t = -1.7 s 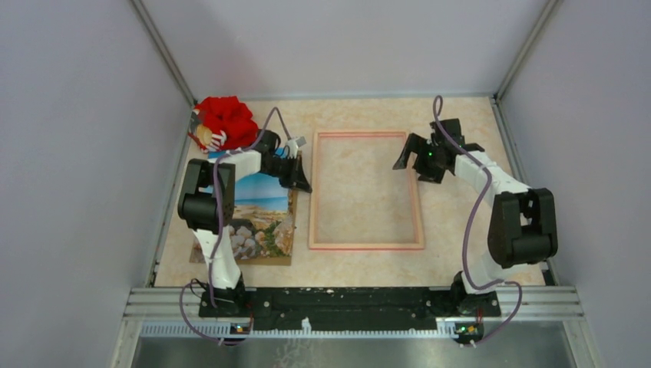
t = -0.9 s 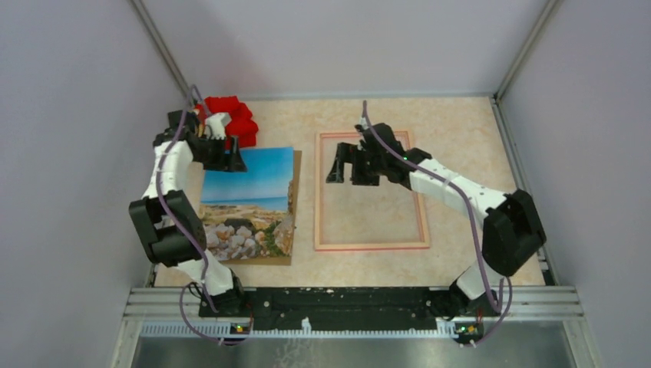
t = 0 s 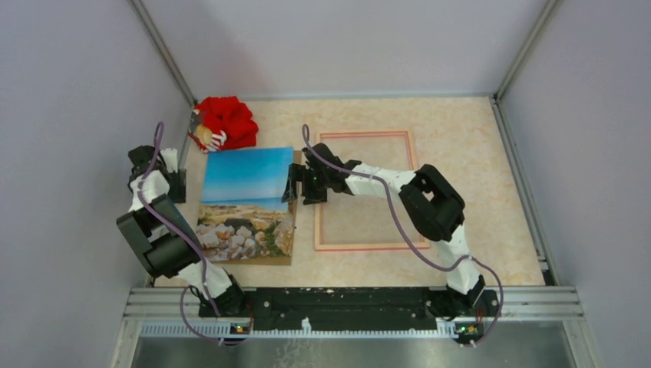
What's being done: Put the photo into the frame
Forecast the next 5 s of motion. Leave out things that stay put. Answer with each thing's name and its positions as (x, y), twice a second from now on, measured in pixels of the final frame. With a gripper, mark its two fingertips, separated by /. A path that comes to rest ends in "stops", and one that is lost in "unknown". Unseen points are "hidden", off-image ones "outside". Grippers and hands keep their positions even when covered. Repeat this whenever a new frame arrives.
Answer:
robot's left gripper: (159, 202)/(180, 202) (176, 211)/(194, 210) (188, 207)/(205, 207) (188, 208)/(205, 207) stops
robot's right gripper: (283, 201)/(303, 203) (281, 202)/(300, 205) (280, 202)/(299, 205) (280, 203)/(299, 207) (281, 208)/(300, 213) (281, 210)/(300, 216) (282, 223)/(304, 228) (280, 227)/(300, 232) (280, 228)/(299, 233) (277, 224)/(296, 229) (283, 225)/(298, 233)

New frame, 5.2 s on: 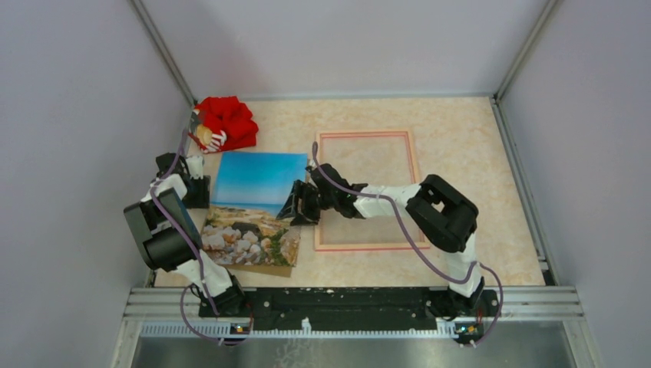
robot's right gripper: (277, 218)/(289, 223) (276, 209)/(278, 210) (286, 206)/(296, 208) (298, 228)/(310, 228) (307, 220)/(319, 222) (299, 222)/(311, 224) (302, 223)/(313, 225) (296, 223)/(307, 226) (300, 225)/(311, 228) (298, 225)/(308, 228) (292, 222)/(301, 226)

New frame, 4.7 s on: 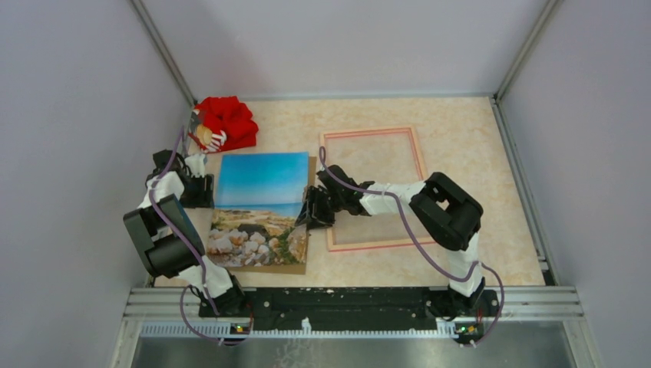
seaside landscape photo: (259, 209) (256, 208) (253, 207) (250, 206) (248, 206) (247, 205) (246, 205) (245, 205) (269, 195) (335, 178) (359, 192)
robot's left gripper: (196, 206)/(214, 206) (196, 207)/(214, 206) (196, 207)/(214, 207) (197, 207)/(214, 207) (197, 208)/(215, 209) (198, 208)/(215, 209) (199, 208)/(215, 209) (200, 209)/(216, 210) (197, 199)/(218, 200) (221, 184)/(244, 189) (266, 178)/(287, 186)
robot's right gripper: (296, 224)/(306, 228) (291, 222)/(299, 227) (285, 216)/(292, 222) (282, 216)/(288, 223) (279, 208)/(284, 215) (279, 215)/(285, 223) (277, 210)/(284, 218) (276, 215)/(280, 218) (285, 190)/(285, 190) (363, 167)/(364, 167) (396, 182)/(396, 182)

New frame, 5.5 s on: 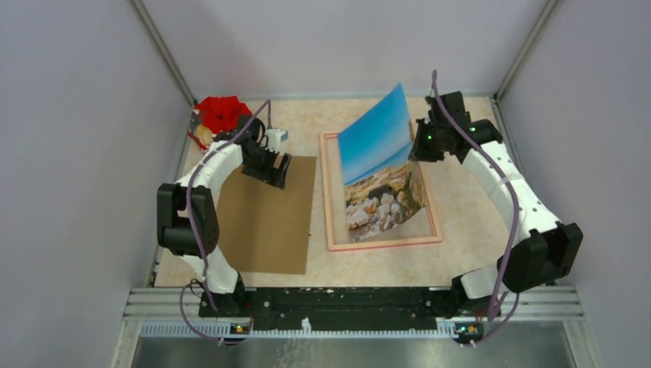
seaside landscape photo: (380, 171) (415, 153) (402, 179) (397, 182) (395, 183) (393, 183) (389, 184) (386, 185) (383, 186) stops
robot's left gripper: (263, 179)/(284, 187) (246, 179)/(269, 184) (234, 177)/(258, 181) (233, 180)/(256, 185) (233, 179)/(256, 184) (232, 179)/(256, 184) (232, 179)/(255, 185) (230, 178)/(254, 184) (229, 178)/(253, 184) (215, 181)/(240, 186) (179, 208)/(206, 211)
robot's right gripper: (411, 157)/(412, 158) (408, 137)/(408, 137) (373, 160)/(374, 160) (366, 186)/(367, 186) (364, 179)/(365, 179) (365, 181)/(365, 181) (353, 183)/(366, 182) (343, 193)/(364, 191) (338, 183)/(366, 183) (332, 184)/(360, 184) (288, 215)/(313, 213)

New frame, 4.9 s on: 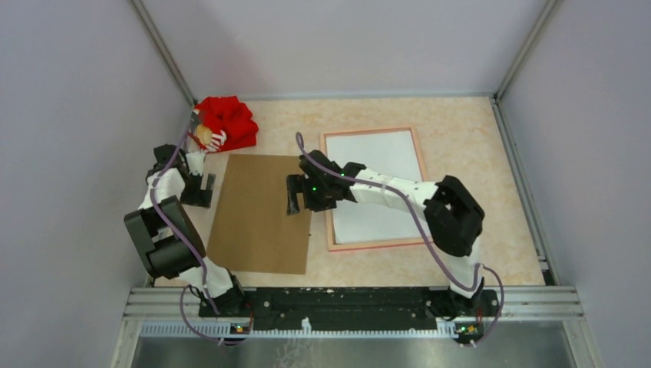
brown backing board: (263, 213) (263, 213) (259, 212) (256, 211) (252, 208) (243, 192) (248, 191) (260, 197) (289, 148) (314, 110) (319, 108)
robot's left gripper: (181, 203)/(208, 206) (185, 209)/(210, 212) (205, 207)/(211, 207) (212, 203)/(212, 203) (209, 199)/(209, 199) (209, 195)/(209, 195) (220, 197)/(220, 197) (225, 204)/(225, 204) (221, 166)/(242, 173) (279, 136)/(296, 161) (289, 160)/(304, 184)
robot's right gripper: (290, 212)/(315, 209) (288, 213)/(313, 213) (282, 213)/(306, 216) (282, 206)/(302, 215) (278, 204)/(295, 214) (258, 180)/(266, 192) (253, 182)/(261, 189) (282, 197)/(282, 197) (294, 153)/(295, 153) (317, 114)/(318, 114) (314, 119)/(314, 120)

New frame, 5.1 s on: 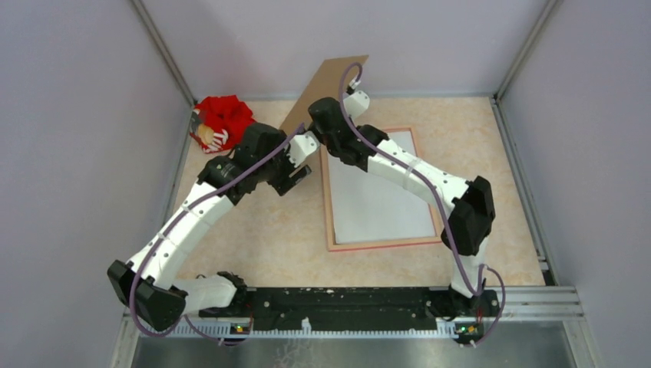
brown backing board: (319, 108) (314, 108) (314, 112) (313, 107) (318, 64) (339, 68) (347, 70) (350, 73) (355, 80) (372, 95) (393, 115)
robot's left gripper: (279, 158)/(295, 180) (273, 162)/(279, 169) (266, 151)/(269, 155) (266, 144)/(266, 144) (258, 100)/(258, 100) (284, 100)/(284, 100) (285, 100)/(285, 100) (283, 99)/(283, 99) (284, 103)/(284, 103) (268, 124)/(287, 137) (267, 159)/(283, 176)
robot's right gripper: (314, 122)/(314, 122) (311, 122)/(312, 122) (309, 124)/(309, 124) (299, 121)/(312, 135) (332, 98)/(349, 108) (354, 109)/(363, 117) (358, 124)/(364, 133) (378, 103)/(370, 107) (380, 106)/(376, 106) (380, 107)/(380, 108) (405, 148)/(405, 148)

